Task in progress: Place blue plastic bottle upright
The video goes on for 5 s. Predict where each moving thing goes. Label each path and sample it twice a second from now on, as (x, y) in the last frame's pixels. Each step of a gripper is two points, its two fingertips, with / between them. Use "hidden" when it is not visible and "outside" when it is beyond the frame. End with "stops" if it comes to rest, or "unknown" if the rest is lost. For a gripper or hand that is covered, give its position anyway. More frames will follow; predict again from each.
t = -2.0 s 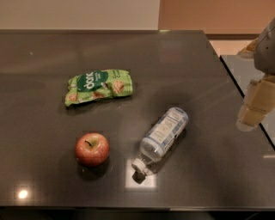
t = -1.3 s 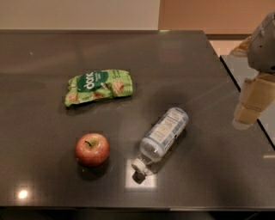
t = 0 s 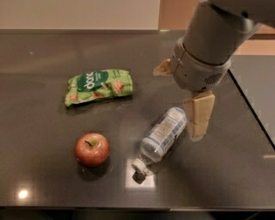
clear plastic bottle with blue label: (162, 137) (162, 137) (162, 137) (162, 137) (162, 137) (162, 137) (162, 137) (162, 137) (163, 135) (164, 131) (163, 125)
robot gripper: (154, 73)/(195, 139) (141, 86)/(190, 146) (132, 99)/(188, 154) (127, 109)/(188, 160) (125, 114)/(189, 163) (125, 117)/(189, 163) (125, 120)/(188, 163) (134, 126)/(177, 158) (147, 132)/(169, 150) (147, 125)/(170, 146) (146, 116)/(169, 140)

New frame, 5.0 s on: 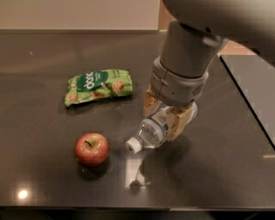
clear plastic bottle with blue label: (163, 125) (160, 116) (155, 107) (154, 99) (157, 95) (165, 92) (174, 90) (180, 92) (183, 95) (185, 97) (186, 99)
robot gripper: (146, 116)/(169, 140) (144, 102)/(164, 131) (142, 90)/(158, 122) (144, 81)/(158, 114) (151, 74)/(161, 107) (164, 72)/(168, 106) (178, 71)/(177, 104) (186, 75)/(182, 105) (189, 79)/(185, 107) (191, 82)/(186, 109) (192, 84)/(187, 111)

